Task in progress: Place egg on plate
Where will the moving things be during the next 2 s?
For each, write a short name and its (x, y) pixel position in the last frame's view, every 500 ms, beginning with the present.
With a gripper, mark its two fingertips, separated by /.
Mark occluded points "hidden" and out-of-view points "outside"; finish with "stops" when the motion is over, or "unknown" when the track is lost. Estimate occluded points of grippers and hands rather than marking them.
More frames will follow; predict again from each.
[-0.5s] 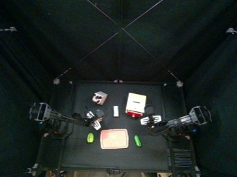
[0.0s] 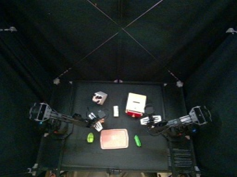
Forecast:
brown egg: (102, 120) (108, 129) (114, 137) (118, 141) (122, 144)
left gripper: (100, 118)/(103, 123) (106, 127)/(110, 132) (113, 135)/(116, 140) (117, 138)/(119, 143) (119, 139)/(121, 144)

